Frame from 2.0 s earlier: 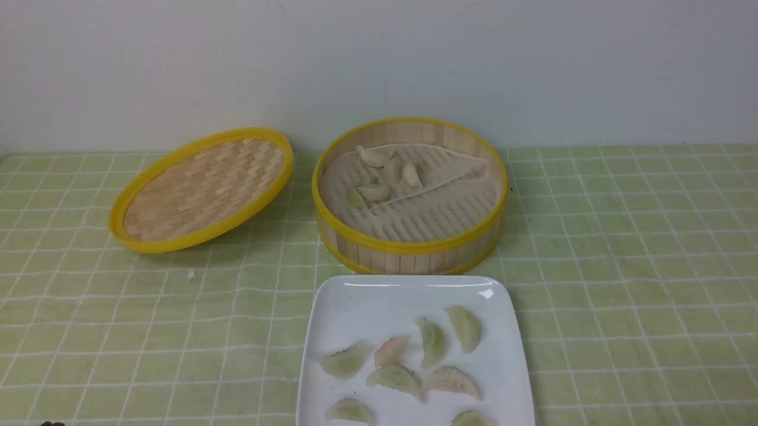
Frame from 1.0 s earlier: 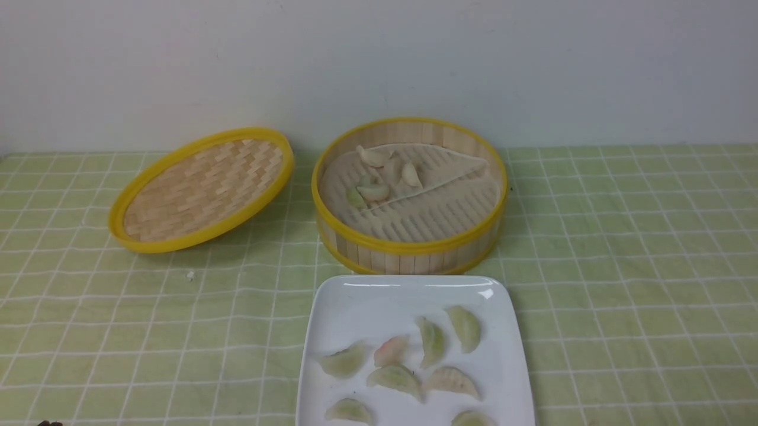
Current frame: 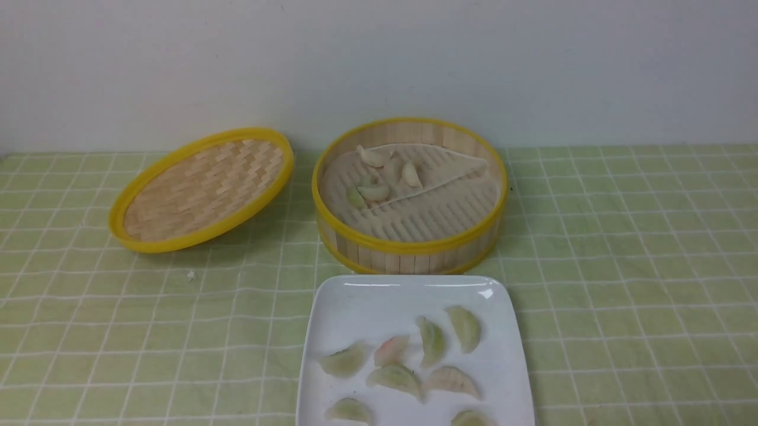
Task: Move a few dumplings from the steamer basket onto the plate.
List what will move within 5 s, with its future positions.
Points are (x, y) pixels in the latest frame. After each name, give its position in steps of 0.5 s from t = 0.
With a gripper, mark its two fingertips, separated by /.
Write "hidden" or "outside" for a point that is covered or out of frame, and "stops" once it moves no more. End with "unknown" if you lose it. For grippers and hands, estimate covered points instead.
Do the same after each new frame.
small green dumpling: (355, 198) (355, 198) (355, 198) (355, 198) hidden hidden hidden hidden (353, 324) stops
robot's left gripper: outside (224, 204)/(224, 204) (333, 172)/(333, 172) (356, 178)/(360, 180) (337, 185)/(370, 202) (340, 191)/(358, 200) (373, 114)/(395, 122) (323, 304)/(345, 316) (334, 282)/(368, 301) (368, 123)/(410, 143) (370, 181)/(403, 204)

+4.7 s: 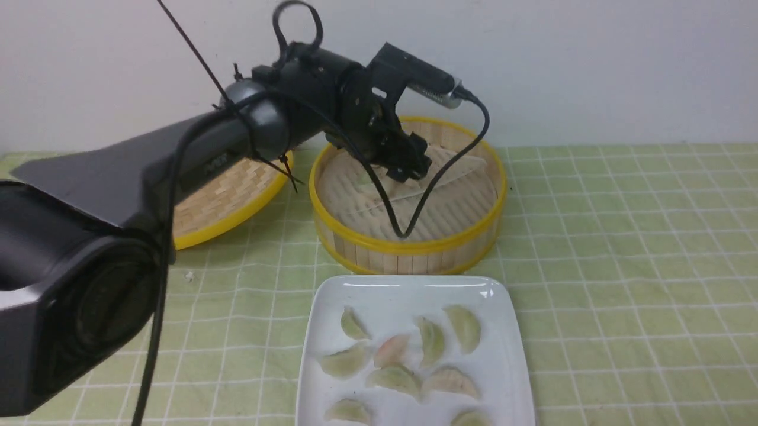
pale pink dumpling: (377, 194) hidden hidden hidden (370, 282) (388, 326) (381, 319) stops
robot's left gripper: (372, 144)/(410, 165) (375, 184)/(401, 201) (373, 153)/(383, 159) (350, 162)/(362, 167) (376, 269)/(388, 274) (374, 284)/(410, 301) (386, 154)/(386, 154) (249, 201)/(249, 201) (18, 230)/(18, 230) (31, 411)/(31, 411) outside

